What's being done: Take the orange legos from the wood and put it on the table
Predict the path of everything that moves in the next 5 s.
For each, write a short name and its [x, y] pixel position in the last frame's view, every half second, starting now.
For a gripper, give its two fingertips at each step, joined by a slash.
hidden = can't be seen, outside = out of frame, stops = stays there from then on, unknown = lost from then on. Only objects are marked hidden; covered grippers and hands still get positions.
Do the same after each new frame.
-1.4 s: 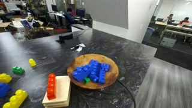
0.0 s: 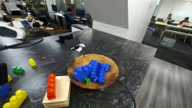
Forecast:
orange lego block: [52, 86] [52, 86] [52, 86] [52, 86] [52, 86] [52, 86] [52, 86] [52, 86] [52, 85] [49, 77] [46, 68]
black robot gripper: outside outside outside [8, 78]/[30, 82] [14, 81]/[35, 84] [25, 83]/[45, 86] [39, 85]/[55, 87] [44, 88]/[57, 89] [47, 85]/[55, 86] [44, 77]/[51, 78] [41, 67]/[48, 68]

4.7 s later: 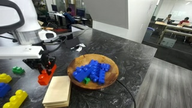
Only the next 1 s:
orange lego block: [47, 74] [46, 68] [48, 68]
black robot gripper: [42, 73]/[49, 74] [41, 67]/[48, 68] [42, 66]/[51, 66]

